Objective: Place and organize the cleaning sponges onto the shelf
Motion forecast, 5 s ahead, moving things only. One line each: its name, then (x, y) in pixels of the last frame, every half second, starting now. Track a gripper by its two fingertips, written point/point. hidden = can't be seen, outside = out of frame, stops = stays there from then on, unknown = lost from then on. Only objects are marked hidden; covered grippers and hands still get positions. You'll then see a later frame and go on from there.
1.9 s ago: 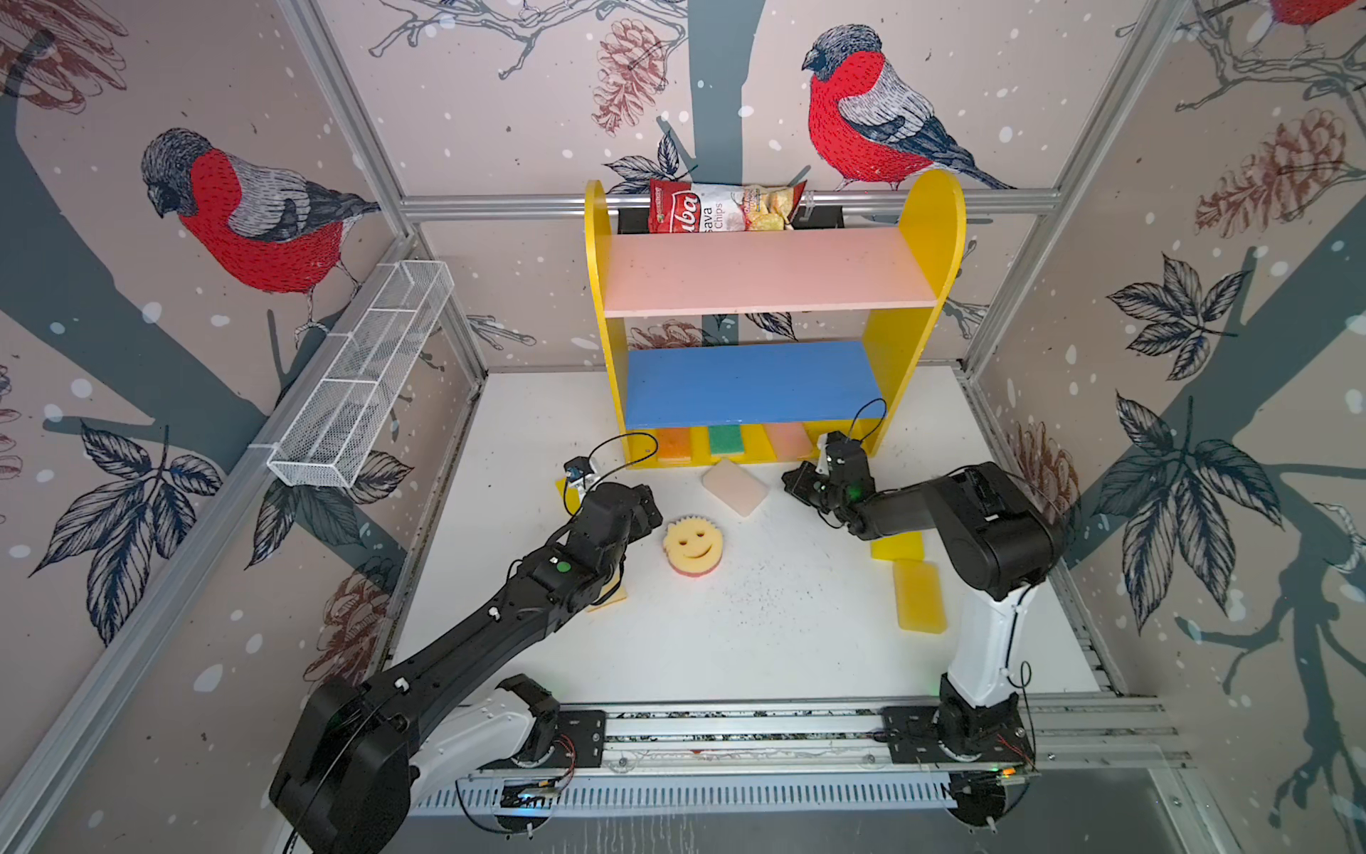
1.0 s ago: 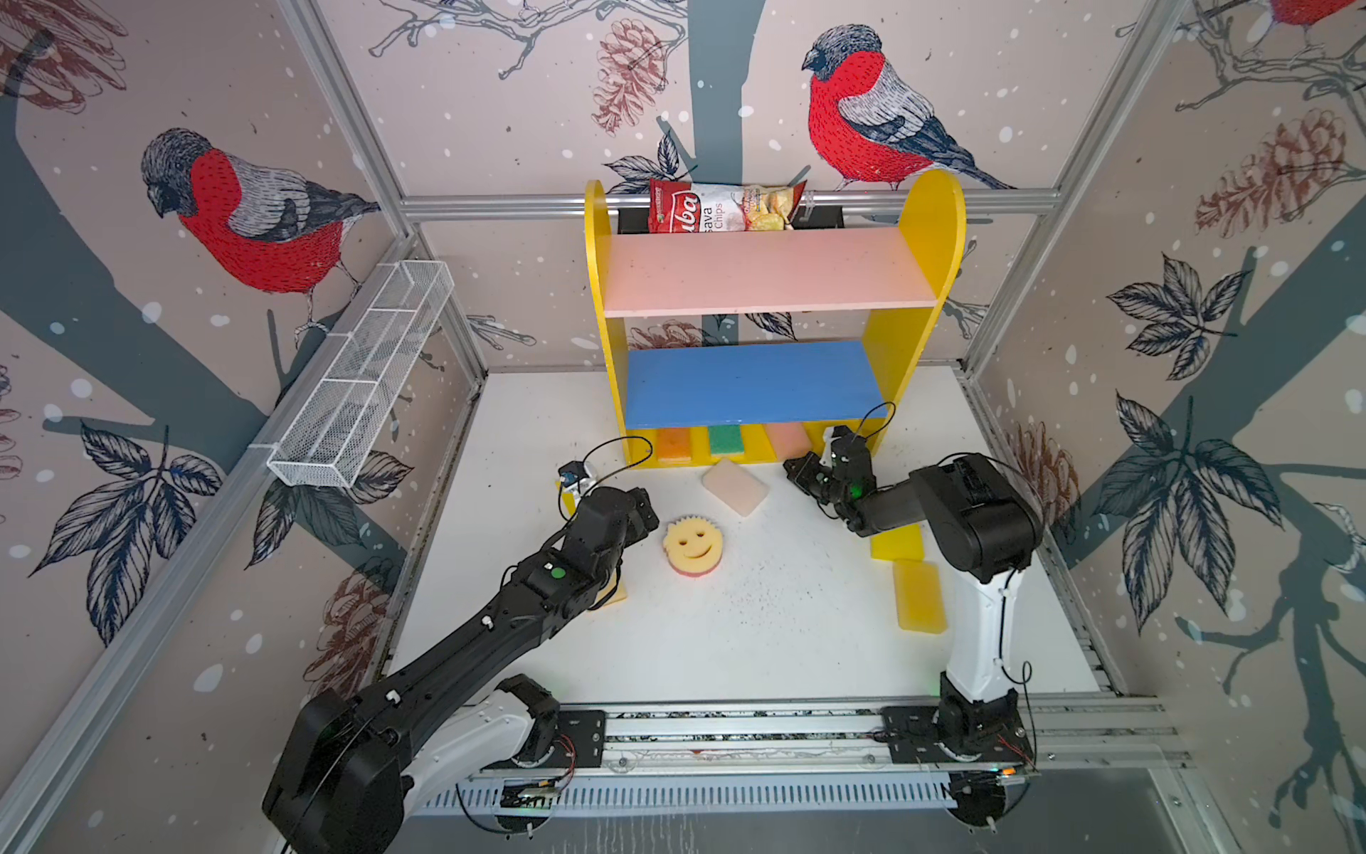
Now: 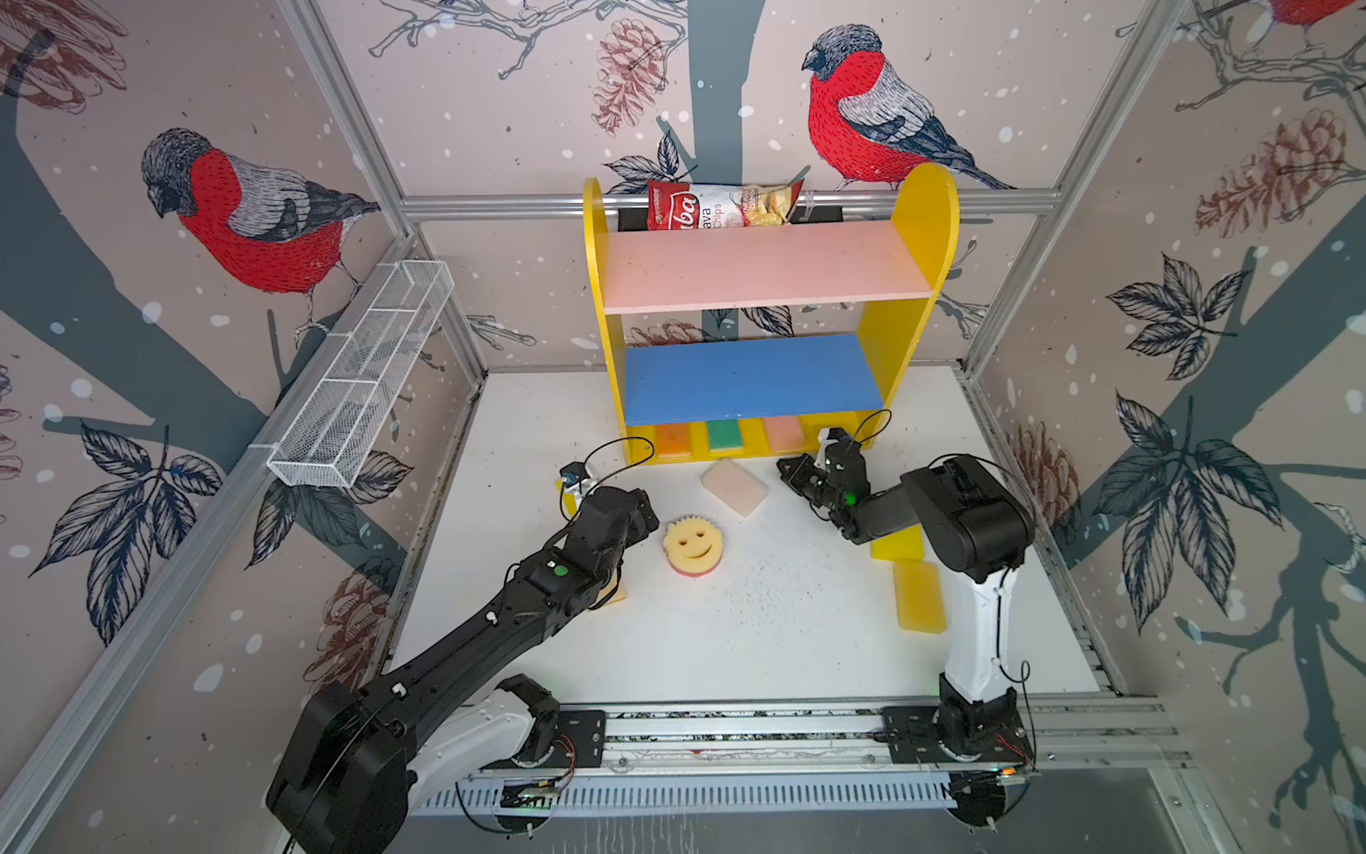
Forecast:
robot's left gripper: (604, 515)/(644, 494) (604, 515)/(644, 495) (602, 516)/(641, 494) (595, 524)/(635, 502) (595, 527)/(635, 505) (594, 528)/(634, 506) (594, 529)/(635, 507) (596, 528)/(636, 506) (595, 528)/(633, 505) (576, 549)/(611, 522) (584, 568)/(619, 541)
robot's right gripper: (778, 466)/(779, 466) (825, 489)/(826, 490) (811, 488)/(811, 488) (790, 465)/(791, 466) (780, 453)/(781, 454) (778, 449)/(778, 450) (802, 454)/(802, 455) (809, 456)/(809, 457) (803, 491)/(806, 494) (798, 498)/(819, 508) (782, 488)/(805, 496)

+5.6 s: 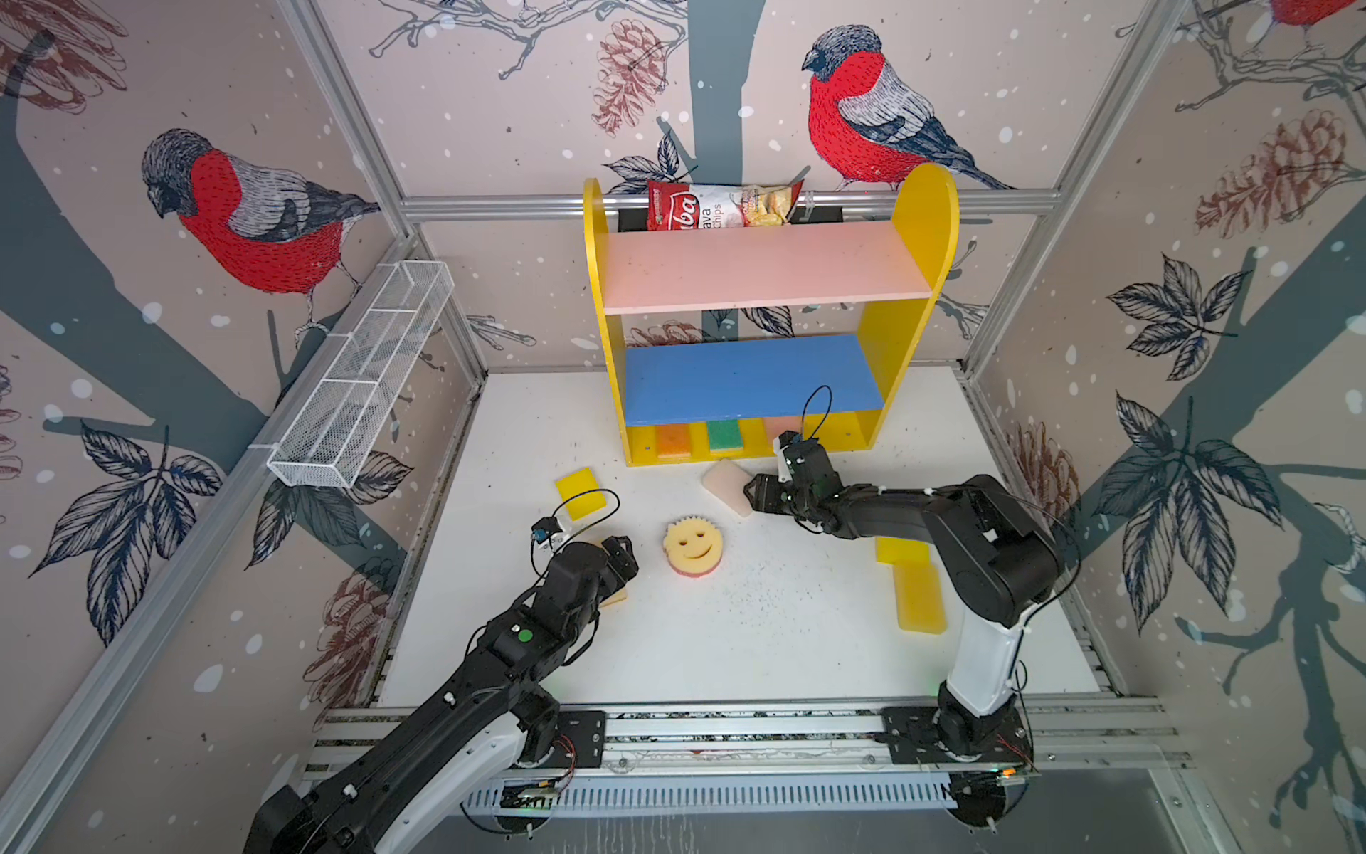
pale pinkish-white sponge: (734, 487) (756, 488) (779, 488) (792, 489) (792, 488) (790, 485) (781, 485) (770, 481) (756, 485) (748, 489) (736, 495)
robot's left gripper: (591, 566)/(627, 540) (586, 573)/(621, 545) (599, 562)/(635, 535) (700, 513)/(739, 507) (762, 482)/(790, 481) (784, 472)/(810, 471) (767, 477)/(797, 475) (773, 475)/(775, 475) (762, 484)/(764, 484) (766, 488)/(767, 488) (744, 491)/(746, 491)
robot's right gripper: (744, 490)/(767, 492) (742, 513)/(743, 513) (789, 510)/(790, 510) (807, 492)/(808, 492) (800, 500)/(801, 500) (796, 491)/(797, 491) (795, 491)/(796, 491) (789, 487)/(808, 488) (784, 484)/(796, 479) (762, 493)/(773, 486) (751, 496)/(752, 495)

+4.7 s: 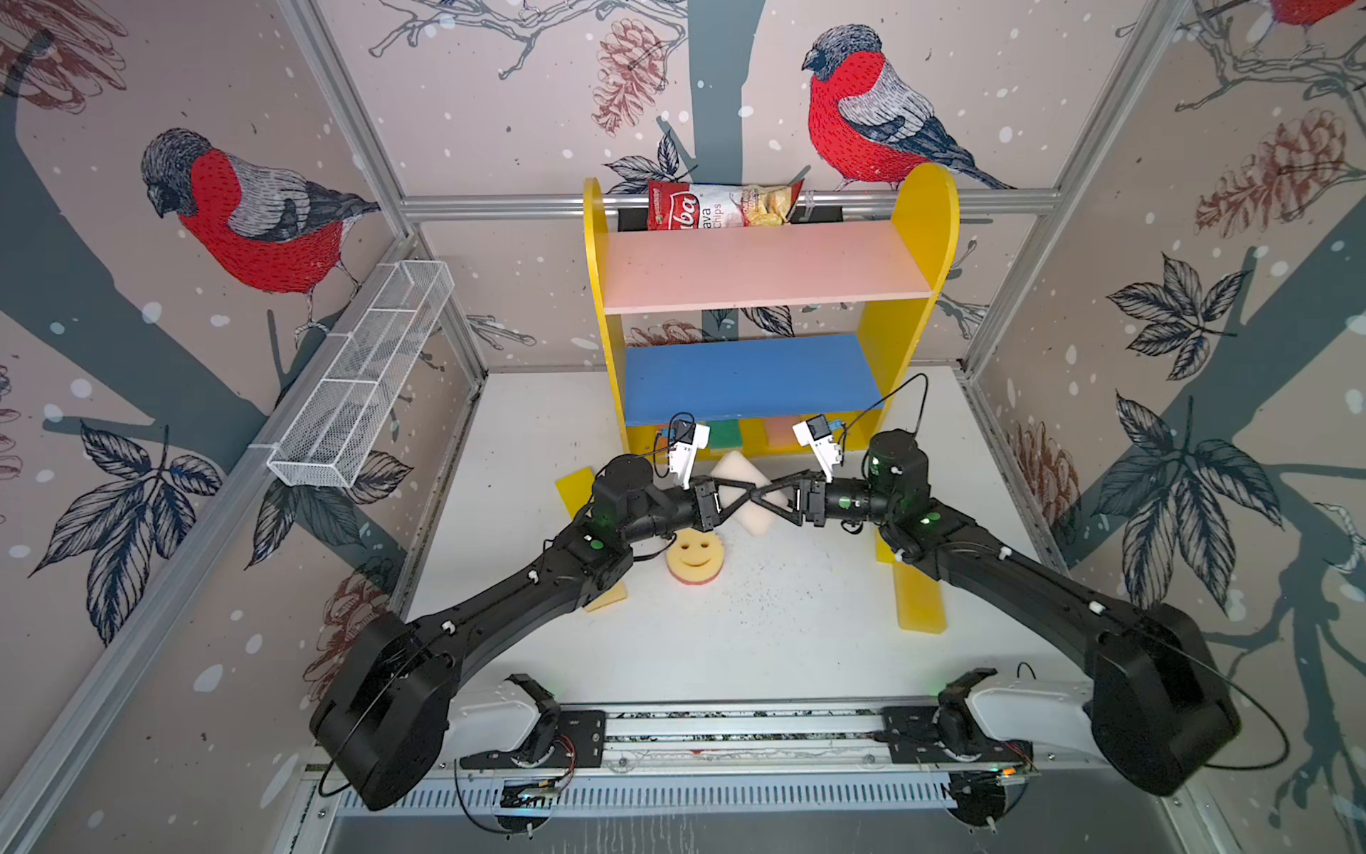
pale pinkish-white sponge: (745, 491) (733, 479) (720, 433) (696, 397) (671, 386) (659, 383) stops
robot's left gripper: (755, 489)/(756, 489) (729, 486)/(744, 487) (627, 477)/(667, 467) (572, 509)/(614, 490) (551, 527)/(592, 505) (545, 535)/(586, 512) stops
robot's right gripper: (753, 495)/(761, 489) (750, 492)/(751, 492) (738, 430)/(739, 430) (707, 398)/(708, 399) (673, 391)/(674, 392) (664, 391)/(669, 395) (661, 385)/(672, 396) (657, 381)/(674, 399) stops

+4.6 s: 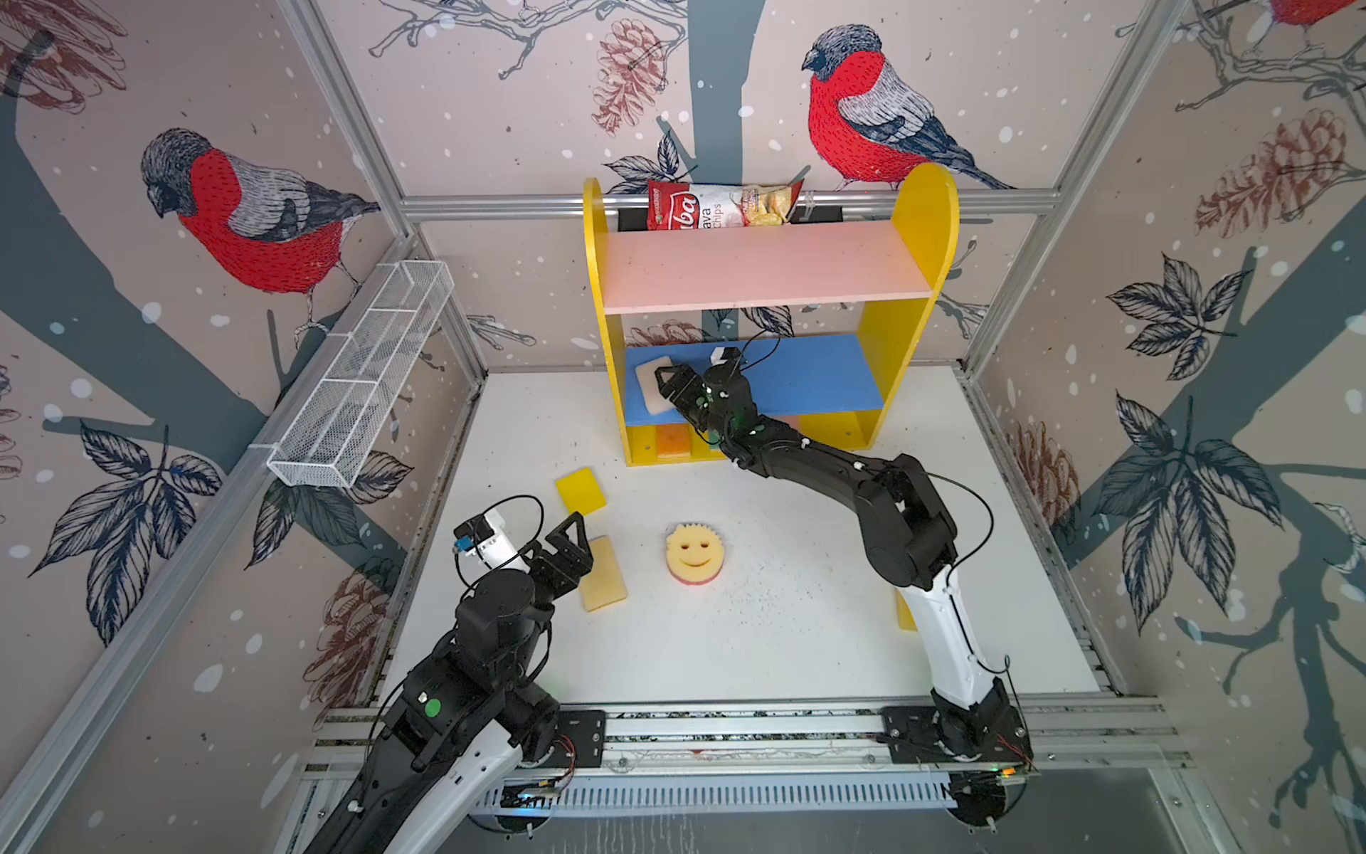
robot's left gripper: (539, 540)/(579, 515) (538, 540)/(579, 515) (538, 541)/(579, 516) (538, 541)/(578, 515) (538, 540)/(578, 515) (537, 541)/(577, 515) (534, 543)/(574, 517) (532, 545)/(573, 519) (564, 528)/(607, 506) (582, 519)/(628, 500) (556, 549)/(596, 519)
robot's right gripper: (657, 371)/(678, 392) (655, 375)/(677, 393) (649, 378)/(676, 393) (648, 382)/(679, 395) (644, 385)/(677, 393) (638, 384)/(676, 387) (640, 376)/(679, 381) (662, 383)/(696, 390) (711, 393)/(735, 396) (719, 426)/(739, 427) (746, 486)/(774, 483)

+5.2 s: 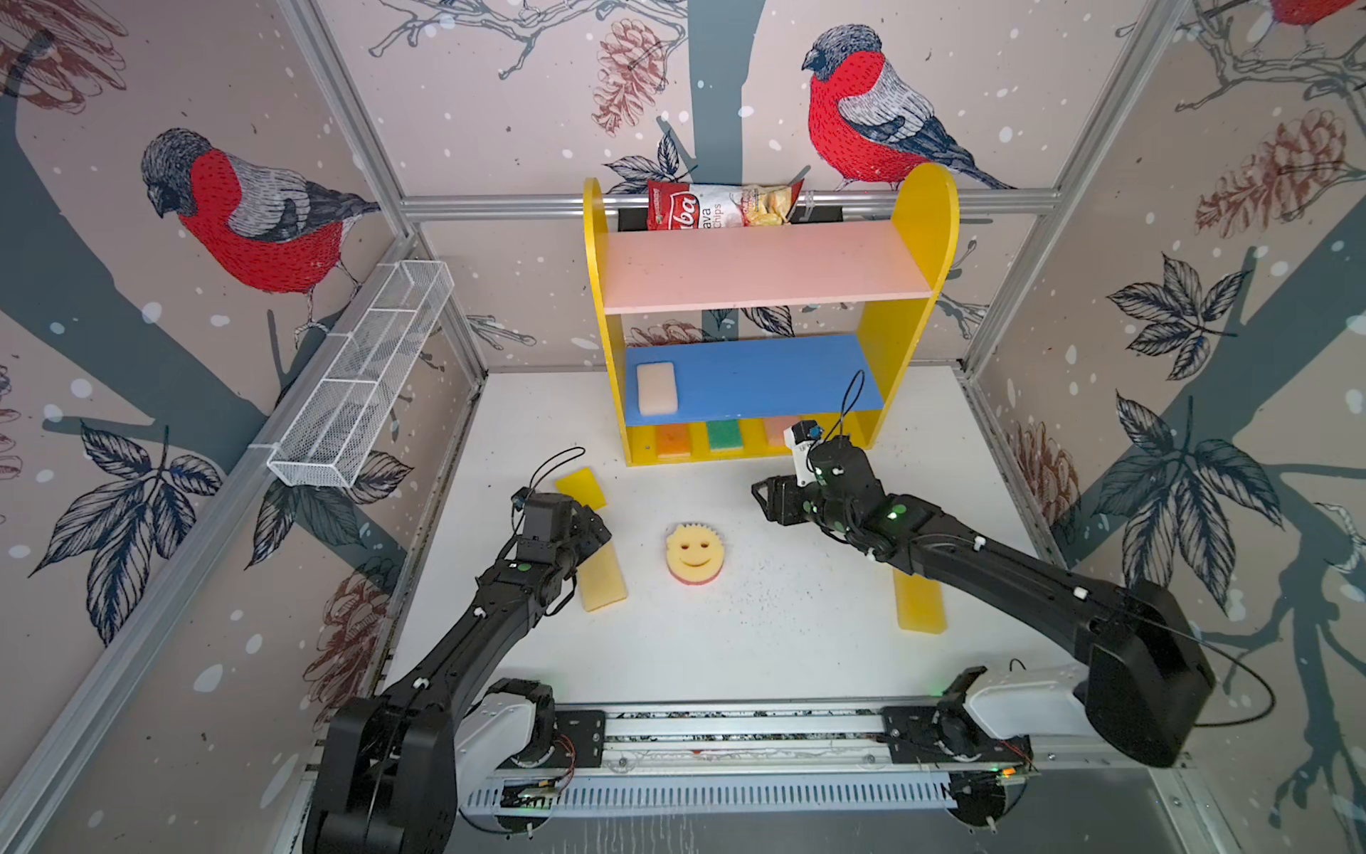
tan rectangular sponge: (600, 574) (600, 574) (606, 571) (614, 565) (638, 526) (699, 499) (773, 428) (811, 400) (817, 405) (812, 404) (793, 397)
robot's left gripper: (564, 549)/(600, 519) (589, 525)/(616, 504) (573, 576)/(606, 550) (598, 574)/(603, 570) (626, 528)/(627, 527) (686, 502)/(687, 502) (760, 437)/(761, 436) (806, 390)/(808, 390) (803, 404)/(805, 404) (802, 402)/(804, 402) (785, 402)/(787, 402)
robot's right gripper: (754, 488)/(783, 484) (767, 490)/(798, 487) (765, 495)/(795, 492) (777, 505)/(807, 505) (780, 504)/(809, 507) (777, 488)/(807, 494) (782, 461)/(810, 467) (831, 424)/(862, 436) (824, 416)/(846, 424) (812, 414)/(834, 423) (812, 409)/(813, 410)

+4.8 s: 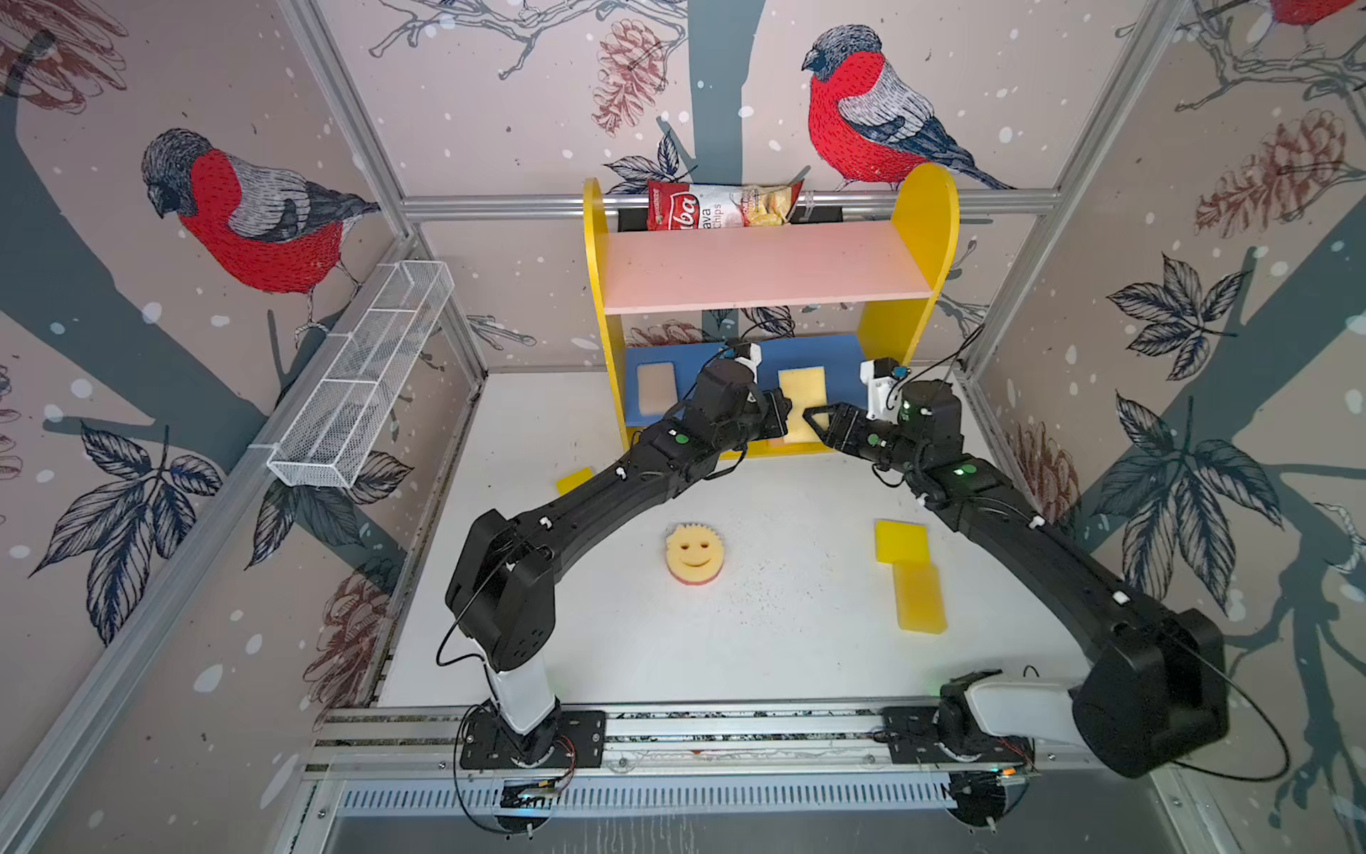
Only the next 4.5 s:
tan rectangular sponge: (805, 404) (776, 388) (748, 373) (729, 370) (722, 373) (721, 375) (723, 373) (724, 373) (720, 382) (719, 384)
robot's left gripper: (790, 403)/(791, 402) (749, 407)/(781, 399) (673, 418)/(724, 405) (601, 441)/(648, 418) (596, 443)/(643, 419) (599, 446)/(644, 420) (615, 443)/(659, 418) stops
robot's right gripper: (807, 412)/(824, 418) (801, 401)/(802, 401) (767, 373)/(768, 374) (736, 373)/(738, 373) (728, 376)/(729, 376) (727, 381)/(728, 381) (730, 378)/(731, 379) (730, 376)/(731, 376) (728, 392)/(729, 392) (725, 390)/(728, 391)

